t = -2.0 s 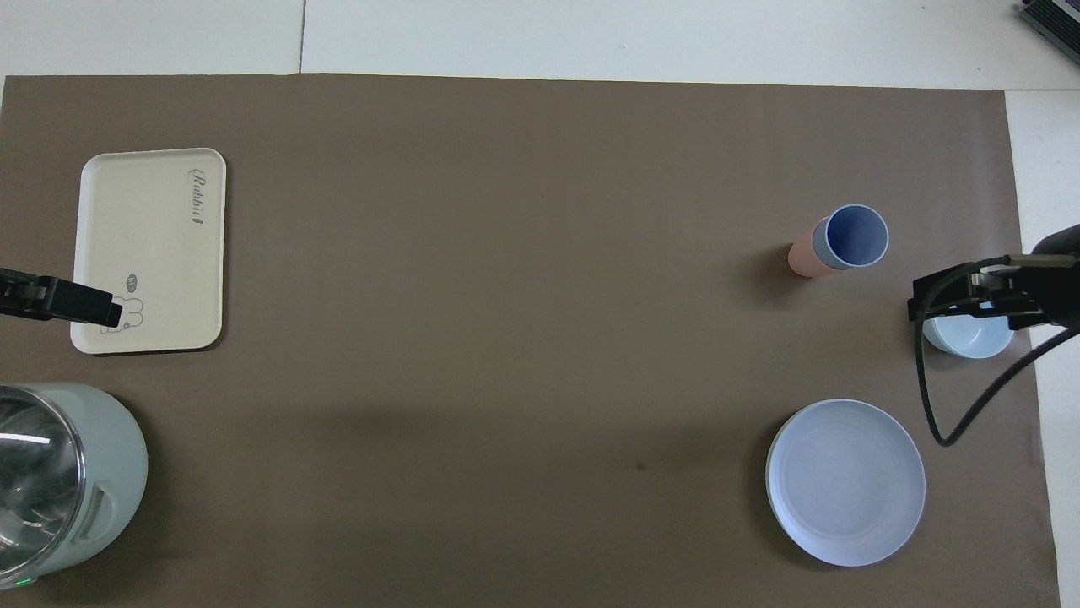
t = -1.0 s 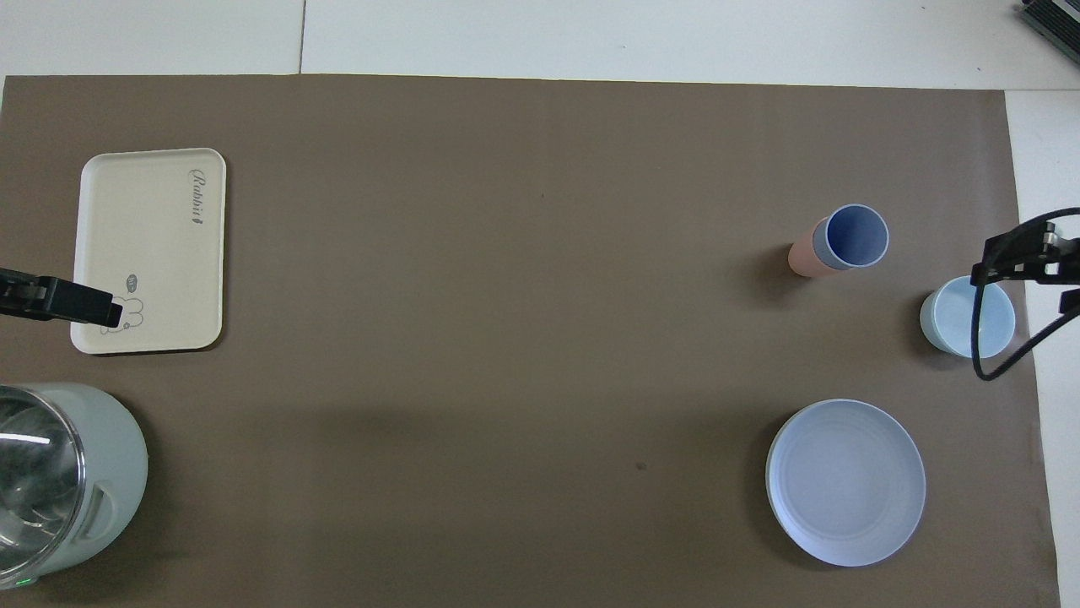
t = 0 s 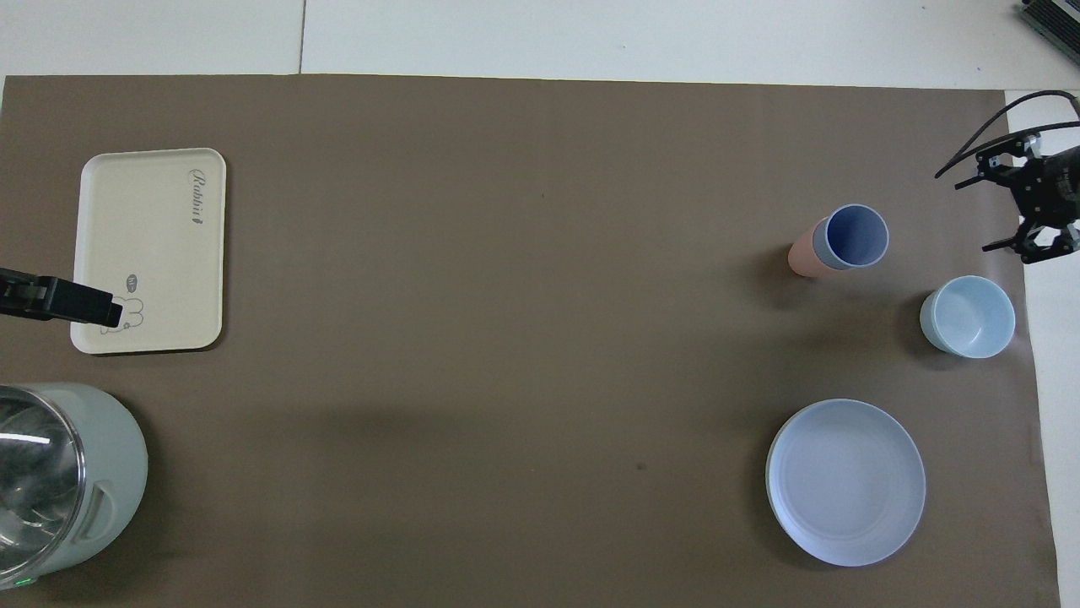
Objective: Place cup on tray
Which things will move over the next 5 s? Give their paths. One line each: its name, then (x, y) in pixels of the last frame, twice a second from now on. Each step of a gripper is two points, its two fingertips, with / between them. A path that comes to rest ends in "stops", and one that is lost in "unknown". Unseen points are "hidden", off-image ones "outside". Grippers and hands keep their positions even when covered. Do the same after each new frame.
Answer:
blue cup: (842, 241) (842, 242) (841, 244) (840, 246) (830, 256) (792, 242) (689, 249) (571, 261) (511, 269) (505, 255) (505, 255)
pink cup: (825, 250) (825, 250) (824, 252) (824, 253) (813, 259) (778, 246) (681, 253) (570, 266) (514, 276) (508, 263) (508, 263)
robot's left gripper: (110, 314)/(21, 305) (110, 314)/(21, 305) (110, 314)/(21, 305) (111, 314)/(21, 305) (106, 291)/(14, 282) (101, 275)/(8, 269) (123, 301)/(34, 295) (248, 289)/(156, 301) (354, 276)/(273, 312) (437, 239)/(383, 275) (468, 245)/(428, 270)
robot's right gripper: (989, 243)/(962, 186) (892, 262)/(877, 209) (849, 277)/(835, 226) (831, 283)/(817, 232) (809, 286)/(798, 241) (777, 276)/(766, 228) (654, 286)/(639, 232) (542, 310)/(534, 249) (519, 307)/(519, 245) stops

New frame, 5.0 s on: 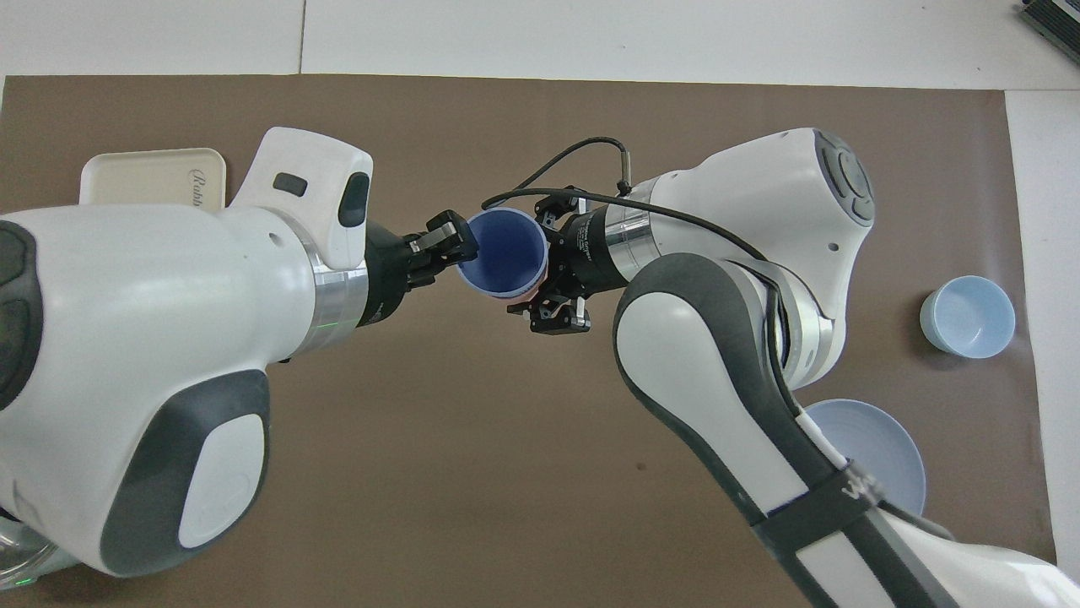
blue cup: (505, 255) (506, 255) (498, 252) (465, 241) (399, 227) (274, 218) (180, 220) (114, 243) (129, 268) stops
pink cup: (508, 263) (510, 263) (513, 262) (530, 249) (570, 226) (671, 209) (738, 234) (791, 263) (802, 266) stops
robot's left gripper: (467, 246)/(427, 270) (486, 259)/(460, 273) (468, 263)/(463, 266) (454, 259)/(449, 261) (352, 240)/(348, 244) (223, 232)/(219, 234) (117, 213)/(113, 214) (74, 262)/(70, 262) (103, 260)/(76, 262) (107, 236)/(33, 231) (221, 283)/(144, 272)
robot's right gripper: (513, 306)/(515, 245) (515, 305)/(517, 244) (519, 302)/(521, 241) (524, 298)/(527, 237) (569, 266)/(576, 206) (673, 247)/(682, 193) (731, 278)/(735, 230) (785, 295)/(786, 249) (790, 301)/(791, 244) (823, 302)/(821, 245) (904, 291)/(880, 233)

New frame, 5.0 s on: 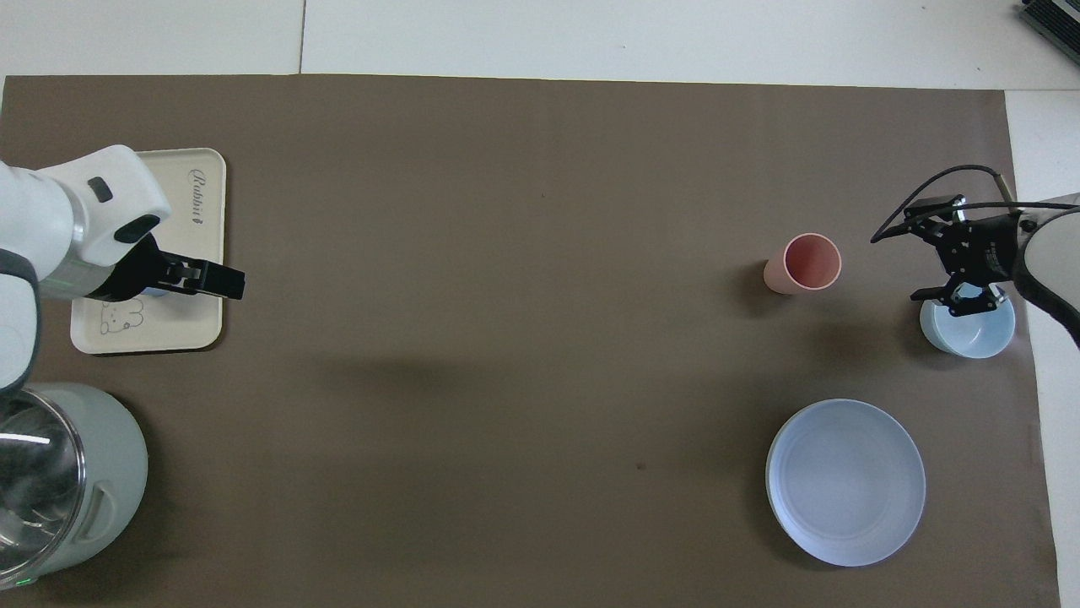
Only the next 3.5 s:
robot's left gripper: (233, 287)/(157, 276) (215, 292)/(127, 282) (176, 284)/(85, 275) (149, 288)/(57, 281) (140, 293)/(45, 286) stops
robot's right gripper: (910, 291)/(884, 234) (925, 318)/(864, 284) (901, 310)/(820, 294) (965, 299)/(872, 285) (982, 309)/(887, 300) (985, 311)/(891, 300) (989, 311)/(896, 299) (978, 312)/(887, 299)

